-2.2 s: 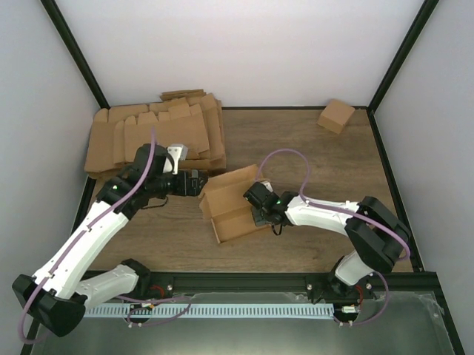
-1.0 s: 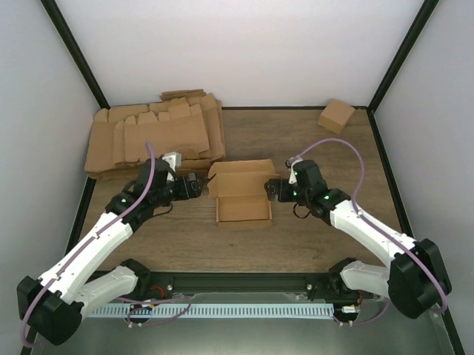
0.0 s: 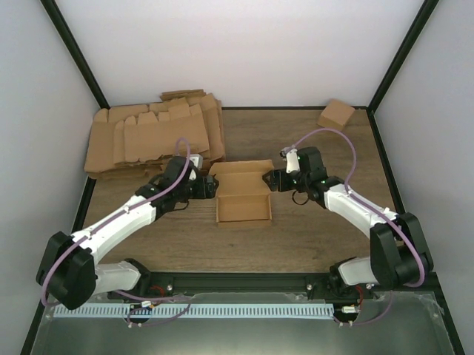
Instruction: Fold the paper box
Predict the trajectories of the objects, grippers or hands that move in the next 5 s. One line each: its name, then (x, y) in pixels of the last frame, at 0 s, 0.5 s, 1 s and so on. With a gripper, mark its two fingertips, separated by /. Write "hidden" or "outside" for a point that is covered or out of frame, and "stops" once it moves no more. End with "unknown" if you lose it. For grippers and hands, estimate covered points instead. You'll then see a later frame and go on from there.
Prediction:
brown cardboard box with flaps: (242, 193) (243, 195) (243, 196) (242, 197) (242, 199) (243, 201) (244, 204) (244, 206) (244, 207) stops
robot's left gripper: (198, 183)/(218, 183) (211, 181)/(223, 181) (209, 184)/(220, 184) (211, 188)/(222, 188) (214, 190)/(226, 189) (212, 189)/(223, 188) (216, 194)/(226, 192) (218, 199)/(227, 197) (216, 201)/(227, 200) (204, 203)/(229, 204) (227, 184)/(245, 197)
robot's right gripper: (264, 177)/(280, 174) (268, 180)/(277, 179) (266, 184)/(274, 182) (263, 186)/(271, 185) (260, 194)/(266, 193) (263, 192)/(268, 191) (263, 195)/(267, 194) (264, 202)/(267, 201) (266, 203)/(269, 202) stops

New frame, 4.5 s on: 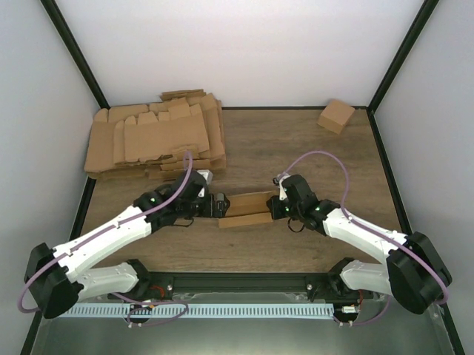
robot's left gripper: (204, 203)/(230, 204) (228, 184)/(246, 198) (242, 191)/(249, 200) (243, 200)/(247, 205) (243, 206)/(246, 210) (240, 210)/(248, 219) (240, 213)/(251, 224) (241, 212)/(254, 225) (219, 193)/(240, 200) (200, 212)/(216, 210) (212, 214)/(221, 211)
robot's right gripper: (267, 203)/(270, 202) (267, 203)/(270, 202) (268, 203)/(271, 202) (268, 205)/(274, 204) (264, 211)/(280, 209) (271, 195)/(288, 196) (267, 196)/(279, 197) (264, 201)/(274, 201) stops

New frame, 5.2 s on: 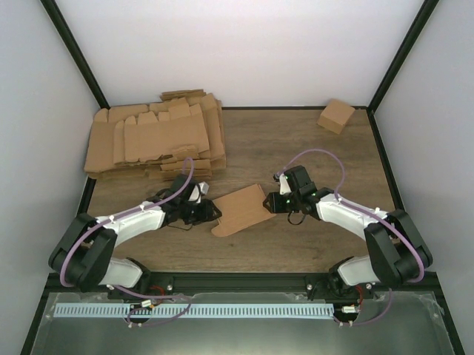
robot's left gripper: (213, 216)/(221, 214) (212, 216)/(221, 214) (207, 205)/(219, 203) (207, 192)/(225, 191) (212, 196)/(231, 196) (216, 201)/(232, 200) (221, 219)/(237, 217) (215, 211)/(232, 209) (226, 203)/(235, 203) (226, 206)/(232, 205) (220, 206)/(225, 204)
robot's right gripper: (264, 204)/(272, 203) (268, 198)/(277, 197) (271, 199)/(282, 199) (268, 208)/(288, 212) (259, 213)/(276, 220) (255, 211)/(271, 221) (249, 202)/(266, 209) (254, 204)/(272, 210) (260, 210)/(277, 216) (260, 214)/(276, 219) (260, 214)/(274, 219)

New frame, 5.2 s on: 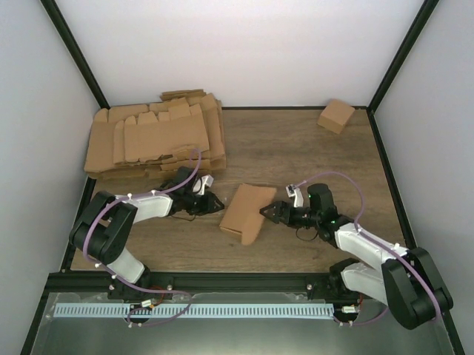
brown cardboard box with flaps: (247, 212) (251, 215) (251, 215) (250, 215) (248, 211) (246, 210) (245, 209) (252, 213) (257, 215) stops
robot's left gripper: (218, 208)/(224, 206) (218, 208)/(225, 206) (229, 209)/(237, 207) (230, 208)/(235, 206) (228, 205)/(233, 204) (227, 204)/(230, 204) (226, 207)/(228, 206) (236, 206)/(238, 205) (235, 212)/(242, 209) stops
robot's right gripper: (261, 211)/(274, 215) (269, 208)/(284, 215) (269, 210)/(284, 217) (270, 211)/(285, 217) (278, 218)/(285, 221) (275, 220)/(279, 222) (271, 221)/(274, 223) (270, 217)/(275, 219) (274, 218)/(280, 220) stops

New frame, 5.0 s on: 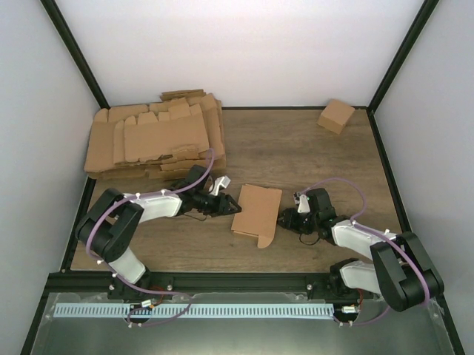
brown cardboard box with flaps: (257, 214) (257, 214) (257, 214) (258, 214) (258, 214) (257, 214) (257, 213) (254, 211) (242, 202) (238, 200) (238, 200)
robot's left gripper: (234, 211)/(241, 209) (235, 213)/(242, 212) (236, 212)/(242, 211) (236, 209)/(243, 208) (234, 211)/(242, 209) (235, 211)/(240, 210) (236, 211)/(237, 211) (234, 210)/(235, 210) (225, 212)/(227, 211) (225, 212)/(228, 211) (222, 208)/(226, 207)
robot's right gripper: (275, 219)/(281, 221) (275, 219)/(281, 221) (275, 219)/(281, 221) (275, 219)/(281, 221) (275, 219)/(281, 221) (275, 218)/(281, 220) (275, 218)/(281, 220) (274, 218)/(281, 221) (266, 219)/(272, 222) (248, 210)/(254, 211) (248, 207)/(255, 208)

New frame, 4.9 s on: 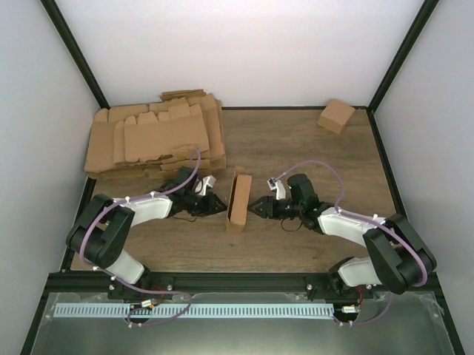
brown cardboard box with flaps: (238, 200) (238, 200) (236, 200) (233, 200) (231, 200) (229, 200) (229, 200) (229, 201) (228, 202) (230, 207) (234, 214)
robot's left gripper: (222, 209)/(226, 208) (221, 201)/(227, 200) (221, 198)/(230, 197) (223, 201)/(232, 200) (221, 202)/(233, 200) (218, 199)/(235, 197) (218, 193)/(240, 195) (222, 194)/(248, 200) (214, 198)/(239, 204) (222, 203)/(237, 210) (224, 210)/(237, 222)
robot's right gripper: (248, 208)/(255, 209) (245, 207)/(252, 207) (242, 213)/(248, 213) (235, 211)/(240, 211) (234, 211)/(239, 210) (234, 214)/(239, 213) (239, 208)/(246, 206) (256, 179)/(266, 177) (260, 175)/(271, 173) (256, 179)/(269, 175) (253, 185)/(261, 175)

